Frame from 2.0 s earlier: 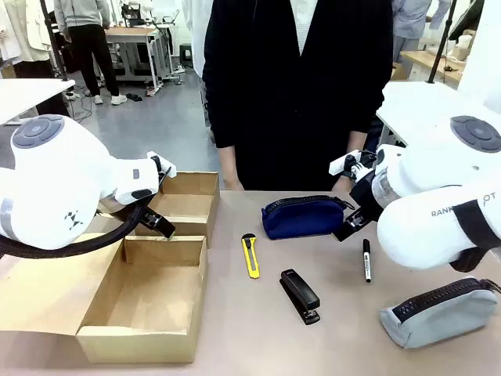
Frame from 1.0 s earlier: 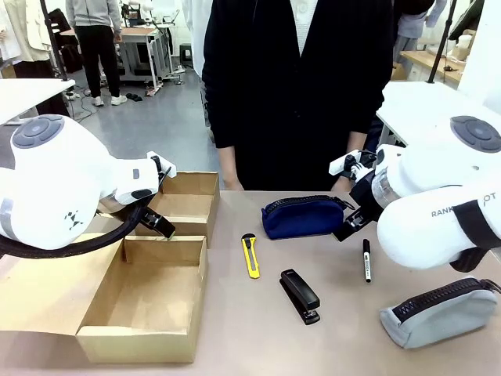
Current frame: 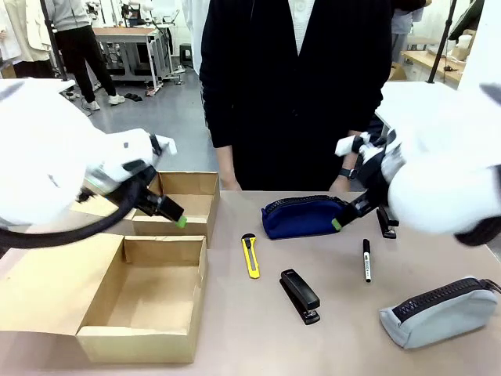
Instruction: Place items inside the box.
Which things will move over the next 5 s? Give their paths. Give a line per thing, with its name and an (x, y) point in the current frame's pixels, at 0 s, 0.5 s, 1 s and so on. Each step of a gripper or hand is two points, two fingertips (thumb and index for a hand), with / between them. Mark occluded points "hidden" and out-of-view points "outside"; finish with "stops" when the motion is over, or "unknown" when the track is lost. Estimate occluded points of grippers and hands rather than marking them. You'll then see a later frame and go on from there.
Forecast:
light grey pencil case: (439, 313) (439, 313) (439, 313) (439, 313) (439, 313) (439, 313) (415, 274) (340, 196) (250, 163) (179, 168) (172, 196)
hand on the left: (241, 193)/(234, 204) (242, 193)/(235, 204) (242, 193)/(235, 204) (242, 193)/(235, 204) (240, 192)/(234, 203) (236, 188)/(230, 198) (246, 186)/(240, 194) (260, 166)/(256, 175) (237, 139)/(241, 151) (162, 143)/(181, 149) (155, 184)/(174, 178)
hand on the right: (329, 194)/(334, 205) (329, 193)/(334, 204) (328, 193)/(334, 204) (325, 189)/(331, 198) (383, 197)/(387, 215) (431, 286)/(458, 314) (416, 249)/(425, 272) (339, 176)/(348, 190) (282, 151)/(294, 161) (311, 167)/(312, 174) (335, 192)/(340, 202)
robot's left gripper: (182, 221)/(154, 211) (50, 158)/(48, 181) outside outside outside stops
robot's right gripper: (366, 209)/(337, 223) outside/(499, 163) outside outside outside outside outside outside outside (473, 209)/(447, 216) (417, 213)/(389, 220)

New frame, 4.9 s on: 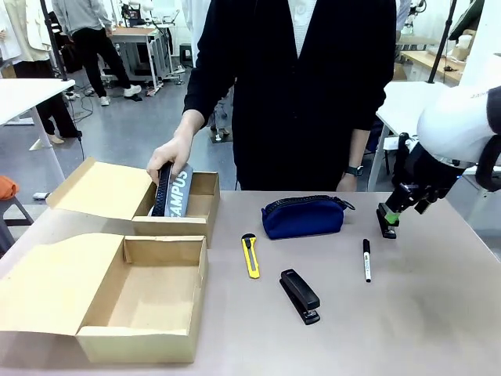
light grey pencil case: (172, 195) (172, 201) stops
black stapler: (387, 220) (387, 220) (387, 220) (387, 220) (387, 220) (388, 220) (387, 218) (397, 213) (417, 218) (440, 231) (412, 236)
hand on the left: (155, 181)/(174, 175) (157, 194)/(175, 188) (159, 206)/(179, 206) (153, 200)/(175, 193) (228, 186)/(217, 193) (214, 191)/(204, 201) (214, 193)/(204, 203) (216, 191)/(208, 201) (231, 205)/(224, 217) (253, 233)/(247, 246) (264, 252)/(259, 274)
hand on the right: (337, 193)/(342, 202) (326, 190)/(333, 201) (326, 191)/(332, 201) (321, 191)/(327, 201) (315, 191)/(322, 201) (317, 190)/(323, 200) (320, 193)/(327, 203) (321, 192)/(327, 202) (325, 191)/(331, 201) (332, 190)/(338, 200) (337, 189)/(343, 199)
robot's right gripper: (417, 213)/(388, 220) (431, 215)/(400, 224) (403, 207)/(370, 209) (399, 222)/(367, 222) (397, 224)/(376, 223) (393, 225)/(377, 225) (386, 228)/(384, 227) (388, 223)/(388, 223) (444, 238)/(444, 238) (483, 259)/(483, 259) (402, 253)/(402, 253)

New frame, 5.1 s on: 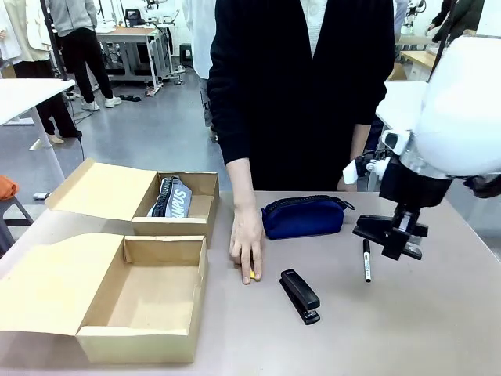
black stapler: (391, 235) (450, 231) (347, 244) (300, 261) (261, 271) (161, 300) (161, 287) (161, 290) (151, 303) (135, 324) (135, 324)
yellow utility knife: (250, 256) (243, 213) (194, 191) (192, 200) (202, 210) hidden hidden hidden hidden (202, 210) (202, 210)
hand on the left: (262, 254)/(258, 279) (254, 210)/(249, 231) (196, 189)/(187, 202) (200, 196)/(190, 209) (198, 181)/(183, 187) outside outside outside outside outside (242, 192)/(234, 202)
hand on the right: (337, 188)/(343, 198) (334, 190)/(341, 201) (332, 191)/(338, 201) outside outside (319, 191)/(326, 201) outside outside outside outside (326, 187)/(333, 193)
robot's right gripper: (390, 252)/(390, 252) (444, 247)/(444, 247) (350, 262)/(350, 262) (289, 289)/(289, 289) (266, 289)/(266, 289) (154, 314)/(154, 314) (165, 294)/(165, 294) (173, 291)/(158, 293) (187, 280)/(147, 286) (192, 276)/(142, 281) (262, 256)/(216, 246)

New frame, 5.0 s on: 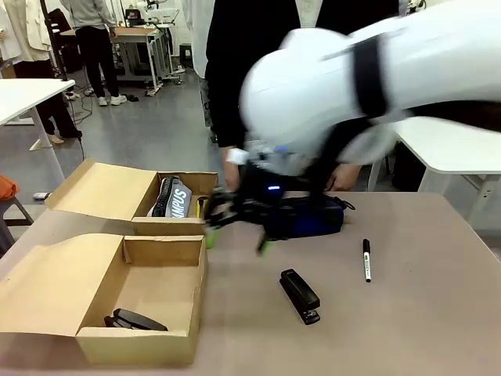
black and white marker: (367, 260) (367, 260) hidden hidden hidden (189, 208) (191, 213) stops
hand on the left: (242, 192)/(234, 202) (245, 191)/(237, 201) (259, 179)/(251, 187) (264, 172)/(256, 178) (229, 185)/(223, 191) (194, 197)/(190, 204) (219, 181)/(218, 191) (242, 168)/(239, 177) (216, 190)/(207, 201) (217, 193)/(208, 204) (218, 189)/(210, 200)
hand on the right: (326, 187)/(333, 193) outside outside (355, 195)/(364, 196) (342, 191)/(349, 196) (329, 187)/(334, 196) (333, 191)/(338, 201) (324, 191)/(330, 201) (318, 190)/(324, 200) (322, 193)/(328, 204) (322, 191)/(328, 201)
robot's right gripper: (262, 256)/(216, 246) (312, 274)/(268, 261) (356, 308)/(305, 304) (395, 334)/(340, 335) (424, 268)/(383, 240) outside outside outside outside (483, 229)/(480, 187) (402, 191)/(380, 173)

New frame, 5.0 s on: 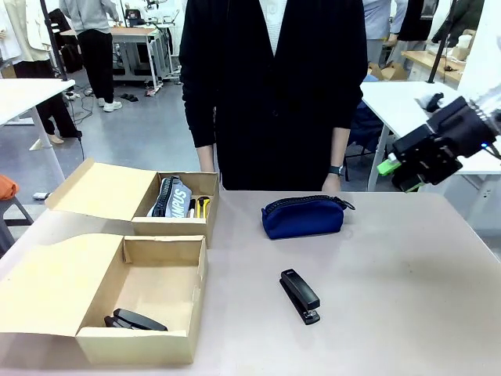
black stapler: (301, 296) (301, 296) (294, 283) (279, 250) (264, 217) (203, 185) (190, 201) (191, 203) stops
hand on the left: (218, 189)/(210, 200) (270, 204)/(263, 215) (302, 237)/(294, 250) (283, 230)/(282, 232) (263, 222)/(271, 215) (209, 183)/(195, 196) (196, 198)/(187, 204) (196, 204)/(187, 211) (204, 195)/(184, 204) (211, 191)/(194, 202) (216, 190)/(206, 201)
hand on the right: (322, 191)/(328, 201) (328, 190)/(334, 201) (335, 191)/(341, 201) (336, 191)/(342, 202) (338, 192)/(343, 203) (335, 193)/(341, 204) (333, 193)/(340, 204) (333, 192)/(339, 203) (327, 192)/(334, 202) (323, 192)/(330, 202) (319, 191)/(326, 201)
robot's right gripper: (402, 191)/(380, 173) (379, 173)/(364, 173) (365, 154)/(371, 165) (491, 173)/outside (458, 161)/(479, 158) (430, 165)/(449, 169) (301, 184)/(309, 204) (316, 169)/(324, 195) (311, 179)/(314, 203) (300, 208)/(304, 229) (300, 224)/(302, 235)

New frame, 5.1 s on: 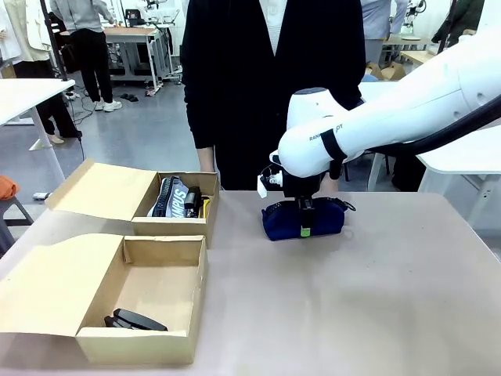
dark blue pencil case: (304, 219) (305, 221) (305, 223) (323, 221) (397, 222) (390, 231) (383, 239) (378, 246) (362, 246) (305, 243) (333, 240)
cardboard box with hinged lid: (145, 201) (145, 201) (145, 201) (145, 201) (145, 201) (151, 196) (158, 192) (165, 191) (176, 200) (176, 206) (176, 208)
hand on the left: (218, 190)/(209, 201) (216, 193)/(207, 203) (214, 196)/(205, 206) (216, 193)/(207, 203) (225, 188)/(218, 197) (195, 157)/(192, 172) (165, 126)/(166, 148) (153, 110)/(153, 132) (207, 150)/(192, 153) (218, 172)/(209, 175) (221, 169)/(211, 179)
hand on the right: (319, 191)/(325, 201) (319, 193)/(326, 203) (320, 194)/(326, 204) (315, 191)/(321, 201) (294, 180)/(298, 190) (235, 165)/(227, 189) (176, 149)/(156, 188) (141, 144)/(117, 191) (190, 178)/(190, 206) (202, 204)/(210, 215) (204, 207)/(214, 215)
robot's right gripper: (301, 227)/(302, 232) (302, 229)/(302, 230) (302, 230)/(302, 231) (311, 223)/(312, 225) (387, 231)/(387, 233) (380, 233)/(381, 235) (368, 245)/(369, 247) (368, 245)/(369, 247) (365, 252)/(365, 254) (278, 251)/(277, 252) (381, 239)/(380, 240)

